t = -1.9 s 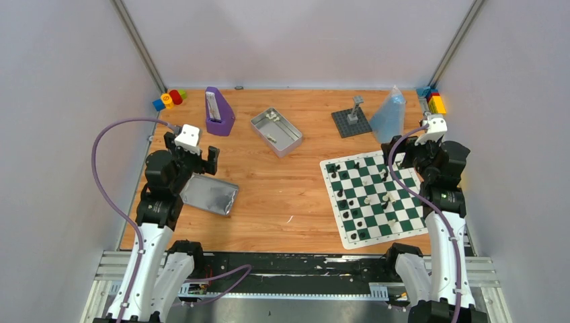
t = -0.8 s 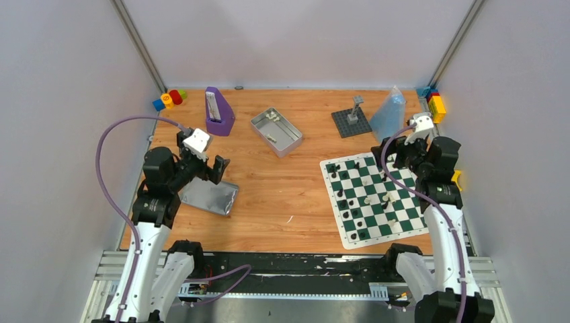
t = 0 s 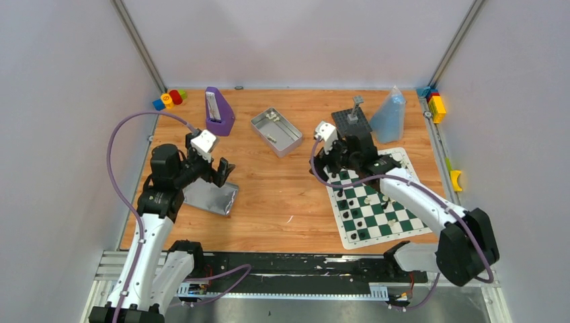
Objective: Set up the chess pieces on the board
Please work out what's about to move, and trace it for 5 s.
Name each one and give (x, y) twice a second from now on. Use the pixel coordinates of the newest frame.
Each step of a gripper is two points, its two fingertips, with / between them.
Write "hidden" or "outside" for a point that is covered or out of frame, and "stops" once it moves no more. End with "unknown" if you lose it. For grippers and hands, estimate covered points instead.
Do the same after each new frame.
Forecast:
open metal tin box: (276, 132) (276, 132) (276, 132) (271, 141) (265, 151) (262, 157) stops
green and white chessboard: (377, 195) (377, 195) (377, 195) (377, 195) (377, 195) (377, 195) (377, 195) (377, 195) (376, 195) (371, 195) (360, 193)
robot's left gripper: (213, 149)/(234, 165) (210, 148)/(232, 163) (208, 148)/(230, 162) (203, 146)/(227, 160) (190, 145)/(216, 155) (196, 145)/(221, 157) (201, 145)/(225, 159) stops
robot's right gripper: (310, 170)/(324, 152) (278, 155)/(288, 137) (269, 163)/(278, 146) (258, 179)/(267, 163) (248, 190)/(255, 171) (300, 172)/(312, 153) (333, 176)/(346, 159) (336, 179)/(348, 162) (334, 186)/(346, 168) (331, 185)/(342, 167) (317, 182)/(328, 164)

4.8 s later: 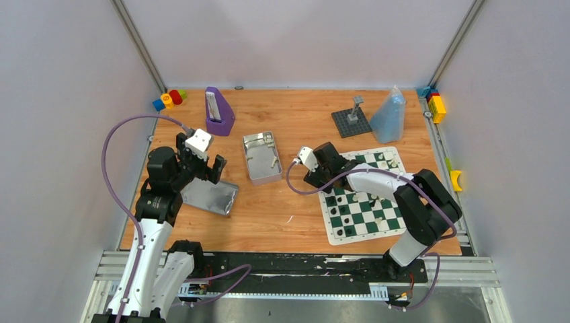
open metal tin box: (262, 157) (262, 157) (262, 157) (262, 157) (259, 156) (255, 154) (251, 151) stops
green and white chessboard: (365, 194) (350, 191) (339, 190) stops
robot's left gripper: (202, 146)/(225, 160) (202, 146)/(225, 160) (202, 146)/(226, 160) (202, 146)/(225, 160) (201, 146)/(225, 160) (201, 146)/(224, 160) (200, 146)/(224, 159) (208, 148)/(230, 162) (259, 166)/(270, 186) (293, 184)/(298, 203) (300, 189)/(303, 203)
robot's right gripper: (323, 184)/(333, 165) (308, 181)/(319, 163) (295, 180)/(306, 162) (286, 178)/(298, 161) (282, 173)/(293, 156) (268, 166)/(279, 149) (274, 165)/(284, 148) (310, 161)/(324, 145) (362, 174)/(383, 164) (373, 186)/(394, 178) (373, 186)/(394, 179)

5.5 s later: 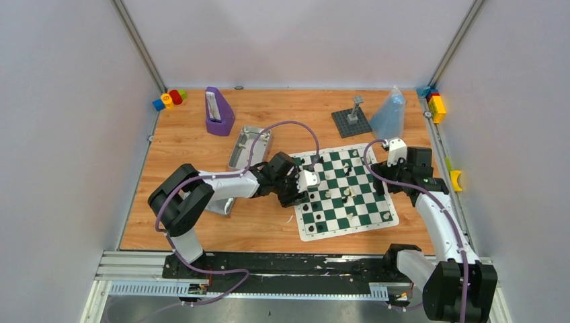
green and white chessboard: (338, 190) (338, 190) (338, 190) (338, 190) (338, 190) (338, 190) (338, 190) (338, 191) (338, 192) (328, 192) (318, 192)
robot's left gripper: (297, 193)/(300, 205) (297, 195)/(299, 204) (292, 197)/(294, 206) (283, 187)/(287, 202) (234, 158)/(248, 176) (223, 156)/(241, 174) (220, 157)/(238, 174) stops
robot's right gripper: (374, 185)/(395, 178) (374, 185)/(395, 178) (374, 185)/(395, 178) (358, 184)/(376, 173) (312, 183)/(322, 165) (294, 180)/(301, 162) (292, 186)/(297, 168) (296, 191)/(301, 172) (295, 195)/(300, 175) (286, 194)/(291, 175) (275, 188)/(282, 171)

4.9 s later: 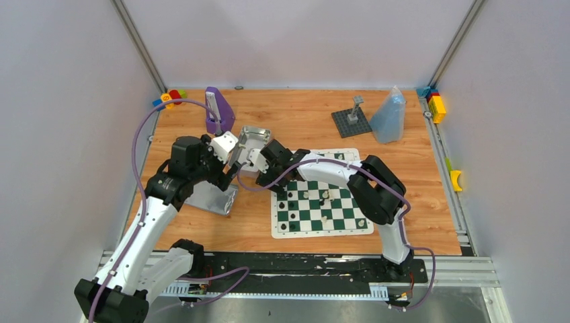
open metal tin box: (250, 151) (250, 151) (250, 151) (250, 151) (250, 151) (249, 151) (247, 153) (247, 156) (246, 158) (245, 153) (279, 138)
robot's left gripper: (216, 156)/(235, 173) (215, 156)/(235, 173) (205, 147)/(228, 162) (201, 141)/(225, 153) (203, 142)/(227, 155) (204, 143)/(227, 155) (205, 144)/(228, 157) (204, 144)/(228, 157) (205, 144)/(228, 158) (202, 143)/(226, 156) (203, 135)/(227, 151)
robot's right gripper: (276, 189)/(283, 171) (272, 186)/(281, 169) (270, 165)/(280, 148) (262, 138)/(275, 129) (265, 144)/(277, 140) (261, 139)/(269, 137) (259, 141)/(264, 140) (255, 141)/(257, 140) (253, 140)/(254, 140) (251, 138)/(252, 138) (278, 112)/(278, 112)

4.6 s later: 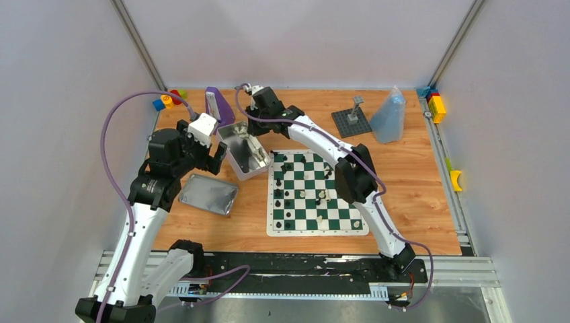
open metal tin box: (245, 150) (291, 133) (336, 156) (382, 179) (381, 184) stops
robot's left gripper: (200, 139)/(225, 152) (205, 136)/(228, 152) (217, 142)/(237, 158) (225, 143)/(243, 160) (242, 147)/(257, 164) (257, 142)/(270, 153) (246, 147)/(260, 156) (241, 148)/(257, 158) stops
robot's right gripper: (251, 131)/(252, 131) (300, 114)/(300, 114) (376, 144)/(377, 144) (395, 163)/(396, 163) (388, 167)/(394, 166) (376, 143)/(395, 138) (314, 154)/(323, 146) (323, 167)/(328, 163) (327, 169)/(331, 166) (329, 172)/(332, 170) (329, 173)/(331, 171)

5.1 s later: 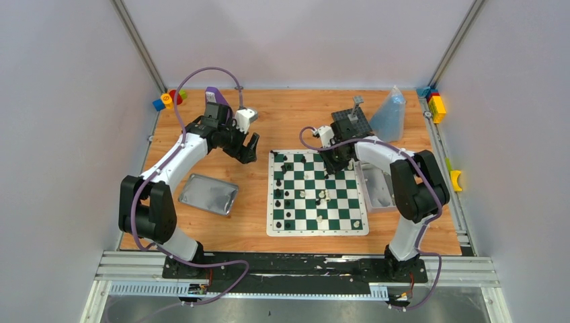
black chess pawn: (330, 172) (330, 171) (316, 158) (300, 160) (287, 171) stops
robot's left gripper: (241, 149)/(256, 159) (240, 150)/(256, 161) (234, 144)/(251, 155) (220, 141)/(239, 149) (211, 140)/(231, 146) stops
robot's right gripper: (328, 172)/(331, 170) (329, 170)/(330, 169) (318, 153)/(319, 152) (299, 158)/(300, 157) (287, 170)/(288, 169) (288, 174)/(289, 172) (288, 174)/(289, 173) (286, 176)/(292, 169) (283, 151)/(288, 144) (284, 153)/(288, 148) (284, 156)/(288, 152)

